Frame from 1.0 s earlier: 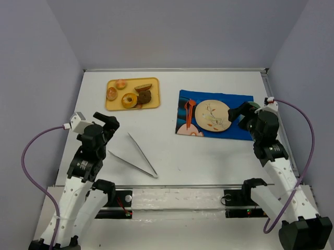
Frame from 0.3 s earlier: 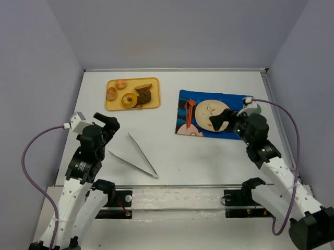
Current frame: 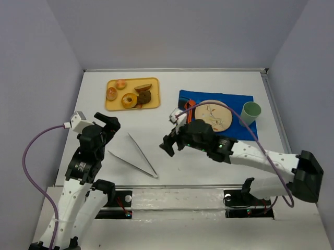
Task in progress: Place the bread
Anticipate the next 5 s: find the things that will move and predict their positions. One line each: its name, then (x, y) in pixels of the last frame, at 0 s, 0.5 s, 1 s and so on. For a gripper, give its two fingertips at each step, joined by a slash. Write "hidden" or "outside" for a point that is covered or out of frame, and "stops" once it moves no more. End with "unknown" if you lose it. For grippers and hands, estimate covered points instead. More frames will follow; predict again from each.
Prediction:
metal tongs: (137, 159) (137, 159) (143, 150) (157, 128) (166, 109) (158, 101) (155, 106) (154, 106) (155, 102) (182, 108) (215, 124)
dark brown bread: (144, 97) (144, 97) (144, 97) (144, 97) (144, 97) (144, 97) (144, 97) (145, 97) (145, 95) (173, 99) (212, 114)
robot's left gripper: (103, 130)/(115, 117) (106, 129)/(118, 117) (106, 128)/(119, 117) (106, 128)/(118, 117) (108, 128)/(120, 117) (111, 129)/(123, 119) (112, 129)/(124, 118) stops
robot's right gripper: (162, 142)/(173, 129) (146, 175)/(153, 158) (134, 169)/(143, 156) (148, 151)/(152, 147) (166, 117)/(172, 116) (156, 107)/(164, 106) (152, 110)/(162, 111) (150, 110)/(159, 112) (149, 107)/(155, 109) (184, 106)/(190, 108) (214, 130)/(223, 133)

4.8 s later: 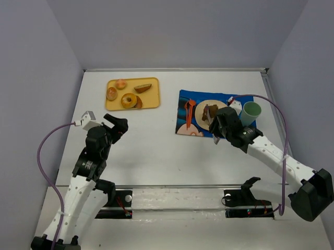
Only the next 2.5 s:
metal tongs: (213, 123) (218, 124) (213, 120) (180, 128) (170, 133) (165, 137)
dark brown bread: (210, 113) (214, 117) hidden (217, 118) stops
robot's right gripper: (211, 126)/(218, 128) (214, 130)/(226, 133) (214, 125)/(223, 126) (176, 135)/(184, 132) (165, 143)/(178, 137) (177, 124)/(193, 120)

